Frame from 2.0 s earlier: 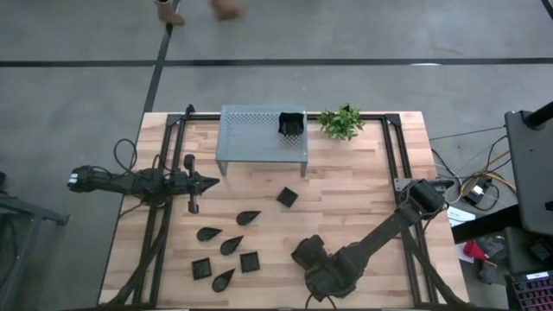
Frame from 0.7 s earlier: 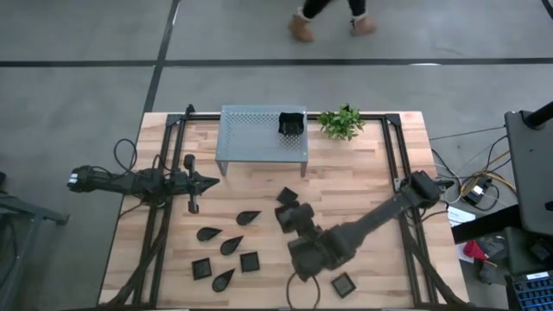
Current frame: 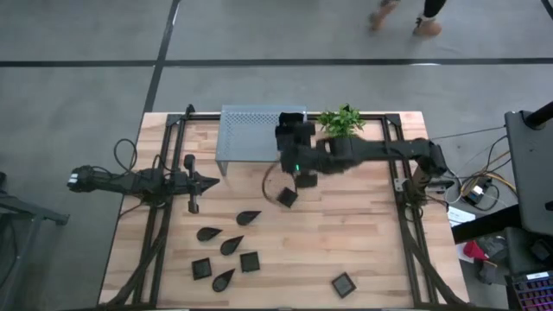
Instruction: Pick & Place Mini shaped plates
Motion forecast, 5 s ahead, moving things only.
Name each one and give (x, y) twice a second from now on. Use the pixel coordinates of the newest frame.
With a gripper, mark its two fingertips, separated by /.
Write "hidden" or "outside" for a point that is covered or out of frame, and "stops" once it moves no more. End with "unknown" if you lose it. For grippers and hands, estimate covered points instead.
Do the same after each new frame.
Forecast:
black square mini plate: (287, 135) (291, 120) stops
robot's right gripper: (292, 150)/(292, 150) (295, 128)/(295, 128) (293, 127)/(293, 127) (292, 127)/(292, 127) (292, 128)/(292, 124) (287, 141)/(288, 136) (293, 176)/(293, 173) (309, 217)/(308, 213) (334, 258)/(333, 255) (345, 287)/(342, 280) (349, 303)/(345, 295)

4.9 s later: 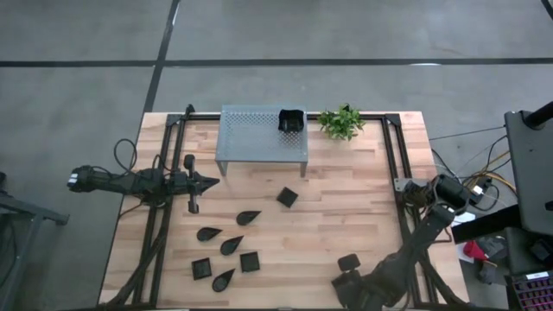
black square mini plate: (344, 285) (344, 285) (344, 285) (343, 284) (341, 282) (335, 277) (325, 272) (320, 268) (315, 263) (298, 231) (277, 191)
robot's right gripper: (348, 298)/(345, 290) (350, 299)/(347, 291) (349, 299)/(346, 290) (350, 297)/(347, 290) (349, 293)/(348, 290) (339, 284)/(339, 284) (328, 278)/(328, 278) (321, 271)/(321, 271) (320, 270)/(320, 270) (302, 247)/(302, 247) (278, 197)/(278, 197)

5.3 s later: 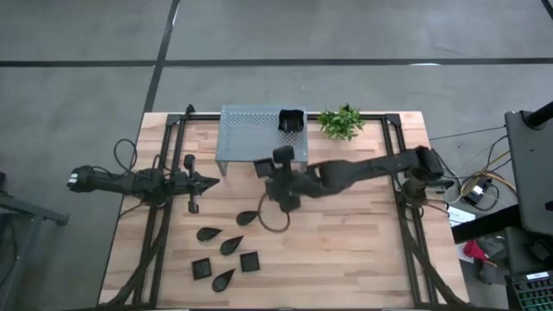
black square mini plate: (264, 168) (267, 144) stops
robot's right gripper: (270, 173)/(270, 173) (271, 152)/(271, 152) (271, 151)/(271, 151) (273, 151)/(273, 151) (274, 149)/(274, 149) (274, 150)/(274, 148) (274, 148)/(274, 144) (275, 147)/(275, 143) (273, 156)/(272, 152) (278, 175)/(278, 171) (288, 213)/(287, 210)

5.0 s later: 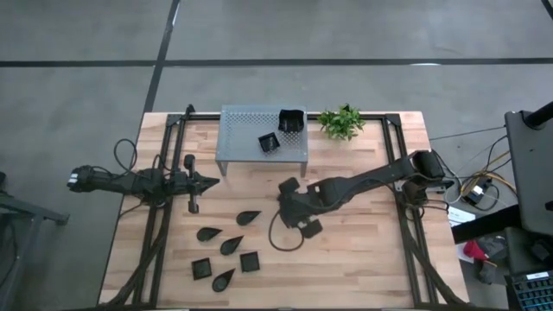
robot's right gripper: (288, 213)/(287, 210) (292, 213)/(289, 207) (294, 206)/(291, 202) (294, 205)/(292, 202) (293, 205)/(291, 201) (294, 205)/(292, 200) (295, 204)/(293, 201) (293, 204)/(291, 200) stops

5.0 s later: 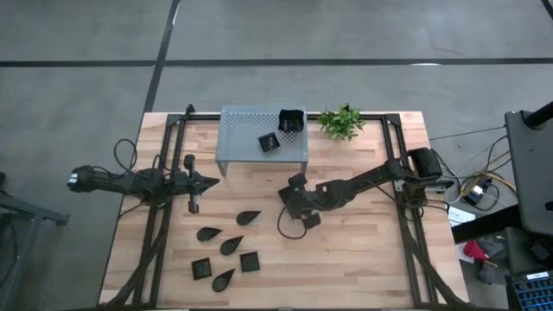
black square mini plate: (289, 194) (279, 202) (273, 181) (267, 160) (268, 150) (269, 140) stops
robot's right gripper: (290, 202)/(290, 202) (281, 208)/(281, 208) (271, 198)/(271, 198) (271, 166)/(271, 166) (274, 148)/(273, 148) (272, 144)/(272, 144) (271, 145)/(271, 143) (271, 163)/(270, 157) (273, 204)/(272, 199) (281, 213)/(281, 209) (290, 226)/(290, 222)

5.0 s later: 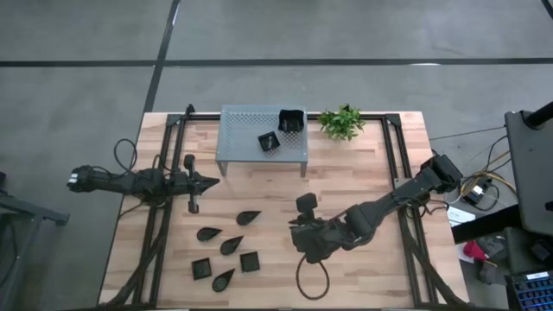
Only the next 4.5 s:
robot's right gripper: (290, 226)/(290, 222) (292, 230)/(292, 227) (294, 233)/(294, 230) (295, 234)/(294, 231) (286, 246)/(284, 243) (266, 245)/(264, 240) (258, 241)/(254, 233) (259, 271)/(256, 264) (256, 277)/(253, 268) (252, 277)/(250, 268)

